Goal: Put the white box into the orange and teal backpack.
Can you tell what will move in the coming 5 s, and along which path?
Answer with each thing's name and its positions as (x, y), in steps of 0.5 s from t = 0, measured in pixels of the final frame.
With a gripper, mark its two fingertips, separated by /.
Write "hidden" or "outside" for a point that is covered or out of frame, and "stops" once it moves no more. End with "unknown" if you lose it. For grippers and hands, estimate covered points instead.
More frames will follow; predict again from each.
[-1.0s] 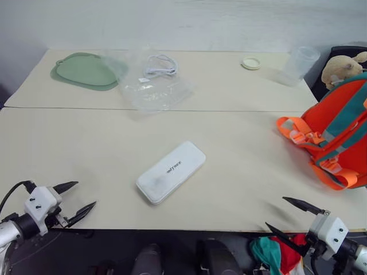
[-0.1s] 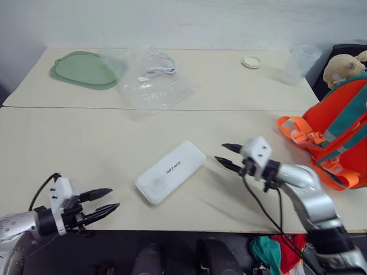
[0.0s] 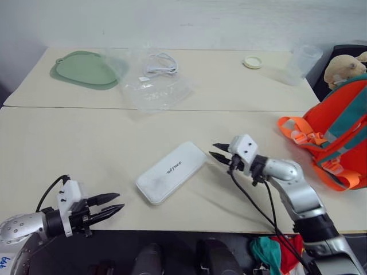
white box: (171, 172) (172, 173) (182, 173) (187, 174) (187, 174) (188, 174) (185, 168) (158, 148) (136, 155) (133, 157) (122, 147)
orange and teal backpack: (351, 132) (351, 132) (351, 132) (351, 132) (351, 132) (352, 132) (355, 134) (353, 133) (349, 129) (336, 126) (274, 121)
beige plush keychain: (341, 71) (342, 71) (343, 71) (342, 71) (342, 71) (344, 72) (348, 74) (344, 73) (338, 69) (319, 70) (226, 76)
left gripper: (120, 195)/(125, 205) (138, 191)/(138, 193) (144, 176)/(146, 180) (152, 170)/(153, 177) (161, 170)/(159, 178) (171, 169)/(167, 177) (169, 166)/(165, 169) (142, 155)/(134, 149) (122, 163)/(114, 158) (118, 165)/(110, 160) (108, 155)/(99, 151)
right gripper: (212, 144)/(209, 152) (203, 156)/(204, 157) (216, 169)/(216, 171) (223, 177)/(223, 179) (223, 175)/(223, 177) (223, 174)/(223, 176) (246, 178)/(242, 180) (336, 176)/(312, 182) (359, 151)/(335, 155) (307, 123)/(290, 125) (224, 137)/(220, 139)

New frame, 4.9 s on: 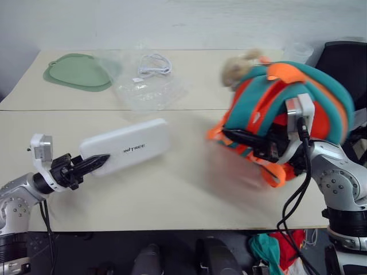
white box: (124, 147) (114, 149) (128, 136) (152, 143) (156, 126) (196, 119) (232, 121) hidden hidden hidden hidden
orange and teal backpack: (285, 119) (232, 129) (237, 130) (245, 132) (241, 132) (243, 133) (244, 137) (242, 139) (241, 137) (241, 139) (235, 126)
beige plush keychain: (240, 70) (170, 102) (179, 94) (194, 96) (208, 81) (211, 79) (213, 80) (212, 83) (213, 82) (213, 87) (167, 98)
left gripper: (110, 155)/(102, 151) (98, 156)/(89, 152) (112, 144)/(102, 139) (130, 149)/(120, 140) (136, 135)/(127, 127) (175, 125)/(170, 115) (214, 133)/(212, 118) (180, 132)/(181, 106) (203, 93)/(197, 71) (209, 88)/(203, 79) (162, 94)/(156, 90)
right gripper: (226, 129)/(221, 131) (217, 168)/(213, 170) (215, 170)/(211, 172) (217, 169)/(213, 171) (217, 170)/(213, 172) (218, 174)/(214, 176) (217, 180)/(213, 182) (216, 178)/(212, 180) (215, 176)/(211, 178) (215, 176)/(211, 178) (217, 156)/(214, 157)

